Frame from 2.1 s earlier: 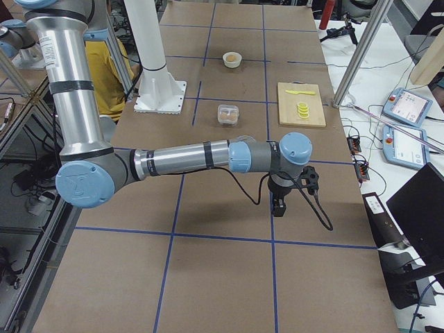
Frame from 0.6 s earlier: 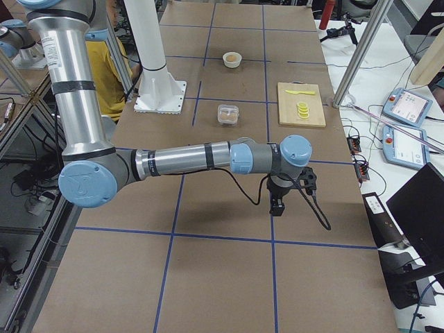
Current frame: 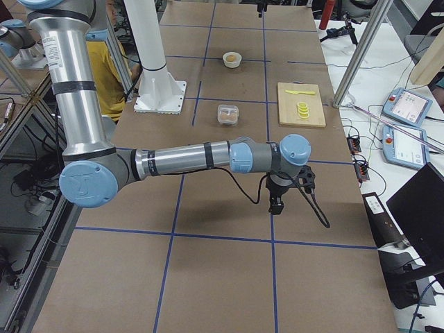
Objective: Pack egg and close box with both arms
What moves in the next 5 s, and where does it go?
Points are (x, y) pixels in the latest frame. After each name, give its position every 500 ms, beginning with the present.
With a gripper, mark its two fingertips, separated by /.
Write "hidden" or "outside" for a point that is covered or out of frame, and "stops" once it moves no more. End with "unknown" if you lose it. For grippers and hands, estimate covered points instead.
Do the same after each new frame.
robot's left gripper: (265, 12)/(261, 17) (254, 32)/(251, 38) (238, 49)/(238, 56) (234, 52)/(234, 62) (234, 54)/(233, 63) (233, 55)/(233, 63) (233, 56)/(233, 64) (232, 57)/(232, 64) (232, 58)/(232, 64) (231, 58)/(231, 64) (235, 56)/(235, 62)
robot's right gripper: (268, 189)/(271, 212) (267, 186)/(270, 209) (264, 184)/(268, 206) (262, 183)/(266, 205) stops

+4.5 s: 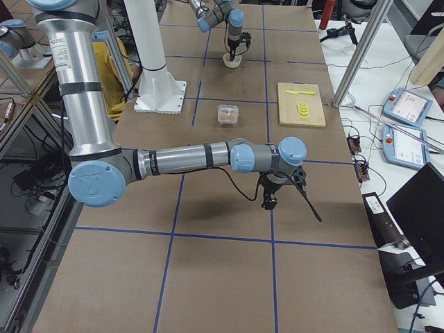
brown egg: (232, 58) (235, 62) (238, 67) (234, 81) (231, 91) (228, 98) (226, 104) (226, 107) (225, 110) (225, 112) hidden
robot's left gripper: (231, 58)/(231, 63) (235, 57)/(235, 62) (240, 65)/(239, 69) (238, 80)/(236, 84) (232, 96)/(229, 99) (229, 102)/(226, 105) (229, 104)/(226, 107) (229, 102)/(224, 108) (231, 100)/(225, 106) (247, 79)/(242, 85) (265, 55)/(259, 60)
robot's right gripper: (260, 185)/(264, 207) (260, 184)/(264, 205) (260, 183)/(264, 204) (261, 182)/(264, 203) (261, 181)/(264, 202) (261, 181)/(264, 202) (260, 181)/(264, 202) (260, 181)/(264, 202) (259, 176)/(263, 197) (254, 151)/(257, 170) (247, 138)/(247, 149)

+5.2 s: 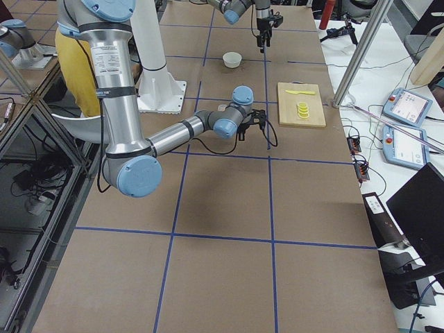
robot's left gripper: (268, 50)/(262, 56) (269, 49)/(263, 54) (274, 42)/(267, 48) (280, 23)/(274, 30) (282, 1)/(276, 8) outside/(264, 3) outside stops
robot's right gripper: (242, 138)/(242, 141) (237, 124)/(237, 124) (238, 96)/(238, 96) (258, 118)/(258, 118) (277, 164)/(278, 177) (286, 184)/(289, 206) (285, 188)/(289, 211) (275, 199)/(278, 221) (272, 194)/(275, 216) (271, 192)/(275, 214) (269, 195)/(272, 217)

